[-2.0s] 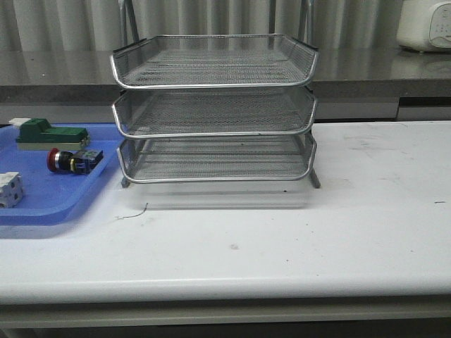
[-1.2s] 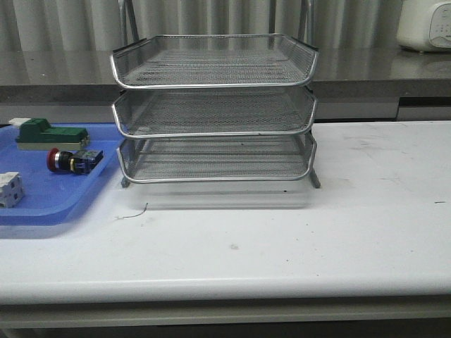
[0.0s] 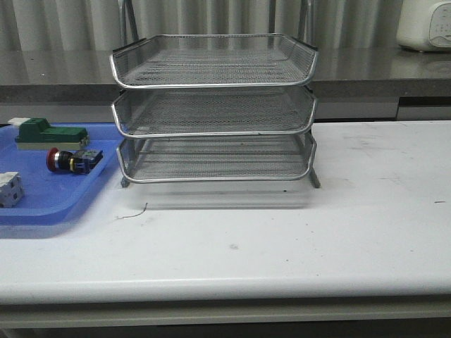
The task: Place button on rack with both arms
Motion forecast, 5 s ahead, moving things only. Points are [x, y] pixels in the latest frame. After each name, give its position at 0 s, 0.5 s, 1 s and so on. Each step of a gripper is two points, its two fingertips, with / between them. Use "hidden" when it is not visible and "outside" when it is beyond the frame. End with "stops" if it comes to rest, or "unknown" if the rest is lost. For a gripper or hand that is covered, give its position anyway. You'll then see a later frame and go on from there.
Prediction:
silver wire mesh tray: [214, 111] [214, 111] [214, 111] [214, 111] [214, 111] [214, 111] [214, 110] [212, 119] [212, 131] [212, 137] [212, 143]
robot's right gripper: outside outside outside [445, 92]/outside [334, 101]/[376, 130] [301, 106]/[319, 127] [295, 117]/[301, 125] [300, 136]/[305, 143] [324, 172]/[329, 180] [319, 168]/[338, 191] [355, 103]/[364, 112]

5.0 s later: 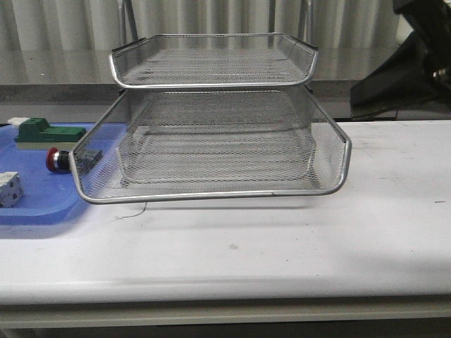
robot's left gripper: outside outside outside outside outside outside outside/[11, 124] [49, 134]/[65, 147] [65, 147]/[80, 160] [70, 162]/[85, 176] [74, 163]/[84, 173]
robot's right gripper: [357, 99]/[364, 105] outside outside outside stops

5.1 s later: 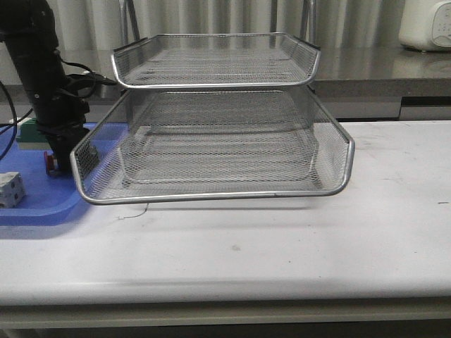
red push button switch: [71, 161] [43, 104] [28, 35] [115, 46] [205, 97] [206, 140] stops
robot's left gripper: [75, 164]/[83, 172] [44, 107]/[57, 112] outside/[14, 39] [156, 28]/[171, 31] [223, 117]/[238, 124] [211, 132]/[235, 147] [205, 64]/[226, 72] [42, 28]/[42, 29] outside outside outside

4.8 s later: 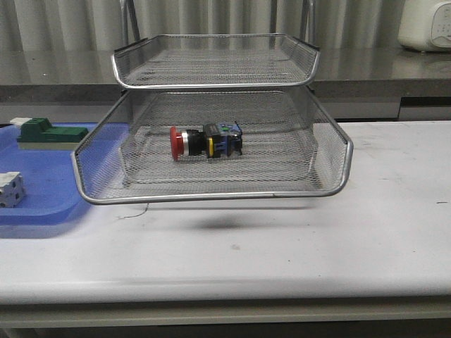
red push button switch: [206, 141] [206, 141] [206, 141] [206, 141] [207, 131] [208, 119] [209, 111] [210, 106] stops
silver wire mesh tray: [212, 143] [212, 143] [212, 143] [212, 143] [213, 134] [214, 124] [214, 117] [214, 112] stops
robot's right gripper: outside outside [317, 77]/[317, 77] [166, 239]/[166, 239] [186, 223]/[186, 223] [190, 178]/[190, 178] [197, 160]/[197, 160] [231, 119]/[231, 119] outside outside outside

